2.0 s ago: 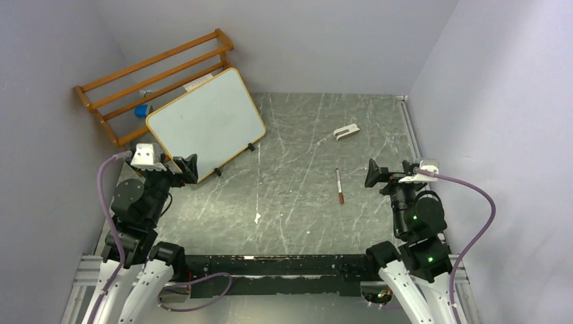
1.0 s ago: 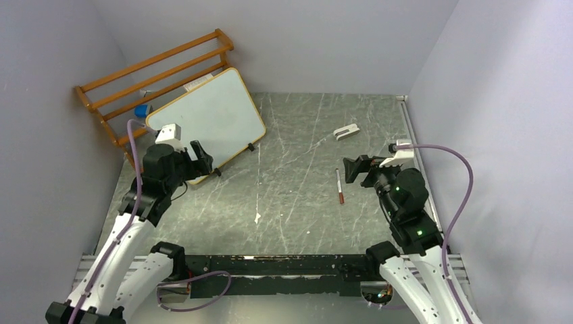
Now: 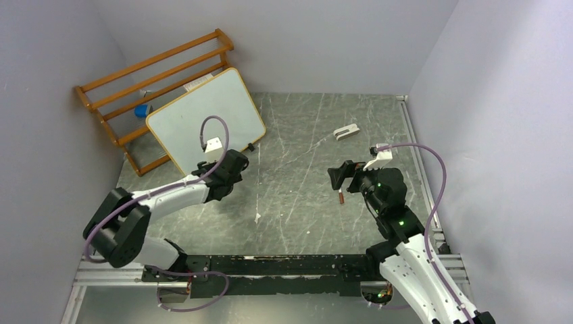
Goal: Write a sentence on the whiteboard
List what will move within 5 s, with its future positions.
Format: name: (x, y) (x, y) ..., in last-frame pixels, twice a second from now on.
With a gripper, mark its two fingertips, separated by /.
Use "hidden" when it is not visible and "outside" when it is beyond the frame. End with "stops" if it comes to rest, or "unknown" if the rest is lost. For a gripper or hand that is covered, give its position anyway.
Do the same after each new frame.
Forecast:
yellow-framed whiteboard: (208, 124) (208, 124) (208, 124) (214, 127) (245, 141) (264, 156) (272, 158) stops
robot's left gripper: (214, 178)/(232, 172) (213, 172)/(223, 167) (216, 172)/(220, 170) (221, 174)/(225, 173) (244, 191)/(248, 190) (258, 207)/(262, 206) (265, 208)/(272, 207) (265, 205)/(288, 203) (247, 169)/(275, 171) (209, 137)/(240, 142) (182, 144)/(212, 147)
robot's right gripper: (329, 168)/(353, 166) (329, 168)/(352, 167) (328, 169)/(351, 167) (327, 170)/(350, 167) (328, 169)/(351, 166) (331, 168)/(354, 166) (331, 168)/(354, 166) (333, 165)/(357, 166) (331, 176)/(356, 181) (334, 186)/(354, 190) (336, 184)/(344, 186)

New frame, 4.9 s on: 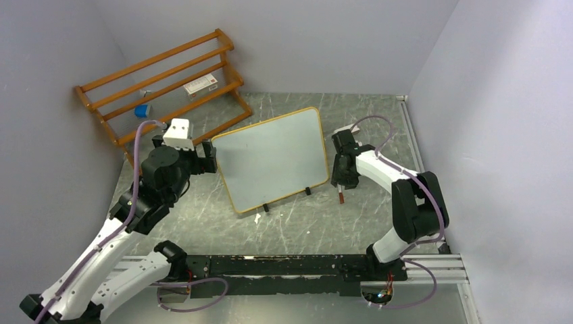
white marker pen: (339, 183) (340, 181) (341, 179) (347, 167) (343, 147) (336, 143) (332, 143) (329, 145) (327, 146) (316, 148) (297, 155)
red marker cap: (341, 198) (340, 196) (338, 194) (342, 183) (335, 166) (326, 163) (322, 163) hidden hidden hidden hidden
robot's left gripper: (184, 145)/(214, 147) (186, 138)/(215, 144) (209, 140)/(232, 151) (235, 152)/(253, 162) (272, 168)/(286, 177) (307, 173)/(319, 181) (320, 164)/(330, 170) (317, 164)/(325, 170) (320, 166)/(322, 167) (307, 165)/(308, 167) (275, 168)/(276, 170)
robot's right gripper: (336, 185)/(345, 187) (338, 183)/(343, 184) (340, 180)/(342, 181) (346, 167)/(348, 168) (343, 146)/(344, 147) (334, 142)/(335, 143) (329, 145)/(331, 146) (328, 146)/(329, 147) (325, 147)/(327, 148) (317, 150)/(326, 152) (310, 155)/(323, 153)

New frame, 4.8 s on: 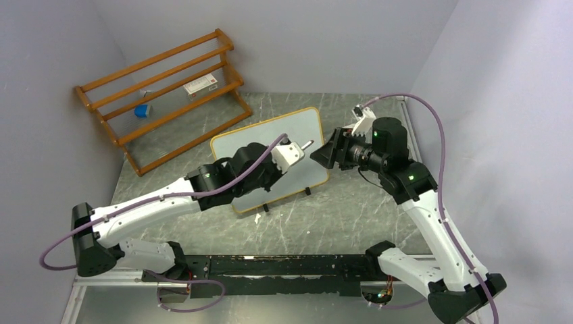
white marker pen: (296, 151) (298, 162) (300, 167) (301, 169) (302, 170) (302, 170) (302, 171) (302, 171) (302, 171) (308, 165) (327, 152)
robot's left gripper: (281, 166)/(282, 168) (274, 170)/(275, 172) (278, 172)/(279, 175) (280, 169)/(280, 171) (281, 170)/(281, 172) (281, 171)/(281, 173) (281, 171)/(281, 173) (281, 170)/(281, 172) (275, 164)/(276, 166) (264, 165)/(264, 167) (278, 197)/(278, 199)
robot's right gripper: (312, 155)/(325, 154) (302, 161)/(313, 160) (301, 168)/(307, 166) (300, 172)/(303, 171) (299, 169)/(301, 168) (299, 170)/(301, 170) (300, 171)/(301, 170) (301, 171)/(302, 170) (307, 168)/(308, 167) (315, 164)/(315, 163) (334, 153)/(335, 152)

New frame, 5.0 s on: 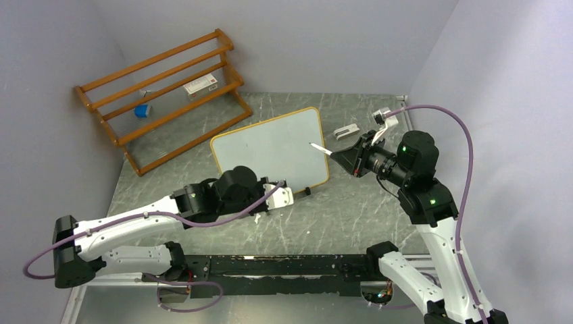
white marker pen: (327, 152) (337, 151) (338, 151) (338, 151) (338, 151) (337, 150) (335, 149) (329, 152) (324, 155) (320, 156) (307, 161)
robot's left gripper: (276, 194)/(277, 196) (289, 222)/(290, 224) (293, 232)/(293, 234) (293, 225)/(297, 238) (303, 196)/(313, 220) (275, 148)/(293, 171) (219, 124)/(241, 137) (206, 141)/(220, 146) (220, 139)/(224, 142) (224, 146)/(225, 146) (225, 150)/(225, 151)
robot's right gripper: (332, 153)/(334, 152) (340, 152)/(342, 151) (341, 152)/(343, 151) (341, 152)/(343, 151) (341, 152)/(342, 151) (340, 150)/(342, 150) (338, 151)/(340, 150) (332, 154)/(333, 154) (329, 156)/(330, 155) (325, 157)/(326, 156) (315, 160)/(317, 159)

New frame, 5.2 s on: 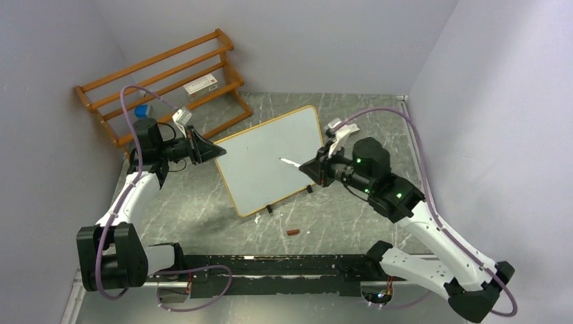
white marker pen: (297, 166) (270, 180) (256, 180) (245, 176) (240, 171) (238, 168) (241, 165) (241, 163) (239, 164) stops
robot's right gripper: (301, 166)/(302, 165) (270, 180)/(272, 178) (252, 173)/(254, 172) (247, 172)/(249, 170) (246, 170)/(248, 169) (244, 170)/(246, 168) (244, 166)/(246, 165) (241, 165)/(243, 164) (237, 166)/(239, 165) (236, 170)/(237, 169) (239, 174)/(241, 172)

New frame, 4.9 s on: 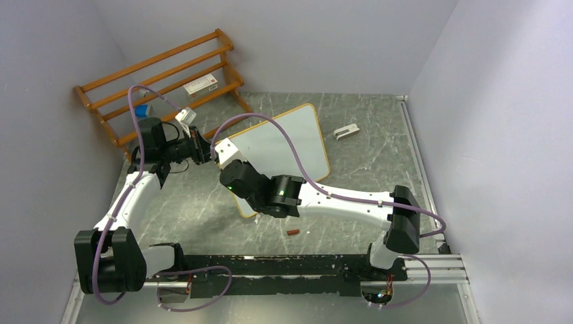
white marker pen: (235, 166) (237, 167) (239, 168) (241, 170) (243, 173) (242, 176) (238, 176) (241, 173) (255, 174) (262, 167) (262, 172)
robot's left gripper: (227, 152)/(227, 152) (227, 152)/(227, 152) (227, 152)/(227, 152) (227, 152)/(227, 152) (227, 152)/(227, 152) (227, 152)/(227, 152) (227, 152)/(227, 152) (224, 152)/(227, 154) (206, 136)/(218, 143) (223, 145)/(234, 160) (244, 156)/(250, 174)
robot's right gripper: (238, 173)/(240, 172) (241, 174)/(243, 172) (245, 174)/(247, 173) (248, 175)/(250, 174) (250, 179)/(252, 178) (248, 184)/(250, 182) (244, 182)/(246, 180) (244, 182)/(245, 180) (255, 176)/(257, 175) (266, 167)/(267, 166) (264, 173)/(265, 171)

